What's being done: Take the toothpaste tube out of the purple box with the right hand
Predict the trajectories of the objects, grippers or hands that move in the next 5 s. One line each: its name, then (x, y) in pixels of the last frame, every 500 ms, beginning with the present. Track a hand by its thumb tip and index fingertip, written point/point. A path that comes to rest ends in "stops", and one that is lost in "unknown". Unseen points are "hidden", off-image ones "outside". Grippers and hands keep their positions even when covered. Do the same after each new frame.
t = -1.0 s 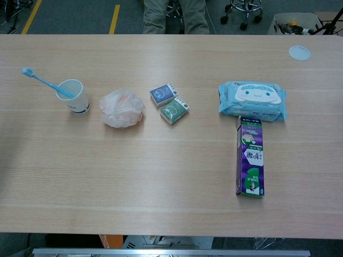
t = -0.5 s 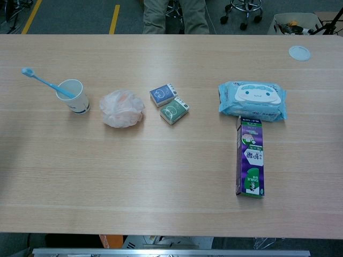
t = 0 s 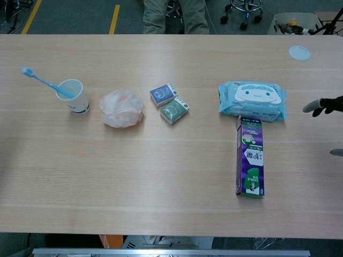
purple toothpaste box: (250, 157) (250, 157) (246, 157) (243, 157) (242, 156) (248, 149) (252, 142) (252, 140) (252, 140) (249, 136) (236, 111)
right robot hand: (331, 152)/(304, 110) (297, 160)/(269, 128) (268, 156)/(240, 125) (253, 165)/(221, 133) (259, 204)/(219, 174) (281, 193)/(242, 163) (291, 164)/(260, 131) (284, 152)/(260, 119) (270, 152)/(250, 126) (266, 146)/(249, 120) (255, 121)/(236, 95)

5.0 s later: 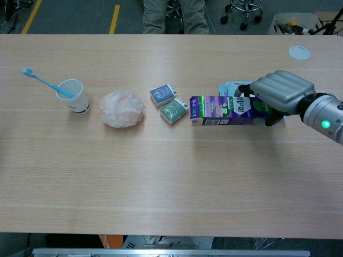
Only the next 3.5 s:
purple toothpaste box: (236, 111) (228, 95) (225, 89) (233, 86) (246, 101) (260, 127) (255, 140) (255, 140)
small green tissue pack: (174, 110) (174, 110) (173, 110) (166, 109) (163, 109) stops
right robot hand: (255, 121)/(236, 95) (248, 99)/(226, 79) (246, 87)/(222, 72) (253, 88)/(230, 68) (268, 107)/(246, 84) (286, 134)/(263, 108) (294, 132)/(268, 98) (323, 104)/(308, 76)

